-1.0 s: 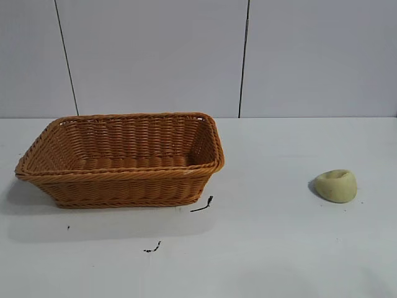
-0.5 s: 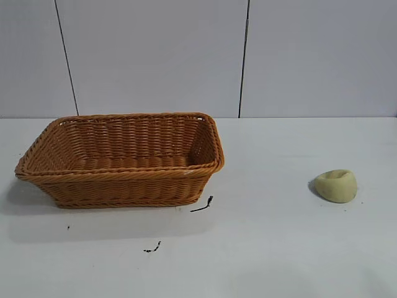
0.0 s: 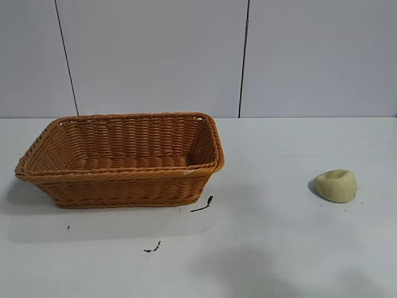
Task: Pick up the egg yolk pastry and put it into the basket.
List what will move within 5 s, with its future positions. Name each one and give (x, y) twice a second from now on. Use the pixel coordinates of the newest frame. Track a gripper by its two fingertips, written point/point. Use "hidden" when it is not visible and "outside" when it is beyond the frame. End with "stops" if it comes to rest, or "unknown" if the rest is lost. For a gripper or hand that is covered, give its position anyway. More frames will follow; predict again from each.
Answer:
pale yellow egg yolk pastry: (336, 186) (336, 186) (336, 186) (336, 186) (336, 186) (336, 186) (336, 186) (336, 186) (337, 184) (338, 183) (334, 101)
robot's right gripper: outside outside (341, 127)/(380, 126) (324, 167)/(360, 165) (314, 179)/(348, 179) (316, 180)/(347, 180) (315, 180)/(346, 179) (318, 189)/(346, 189) (328, 191)/(338, 190) (331, 191)/(337, 191) (325, 113)/(330, 113)

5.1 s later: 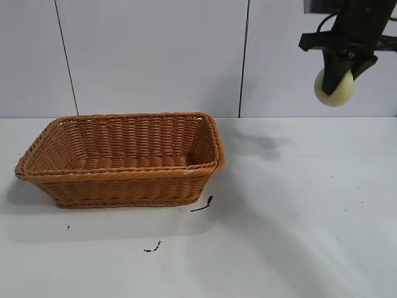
pale yellow egg yolk pastry: (334, 86) (277, 55) (172, 74) (143, 144) (140, 163) stops
robot's right gripper: (324, 96)/(329, 97) (263, 52)/(268, 51) (149, 82)/(154, 81) (139, 154)/(144, 153) (129, 124)/(161, 114) (210, 76)/(239, 70) (287, 76)/(318, 76) (303, 50)/(337, 50) (386, 18)/outside outside outside

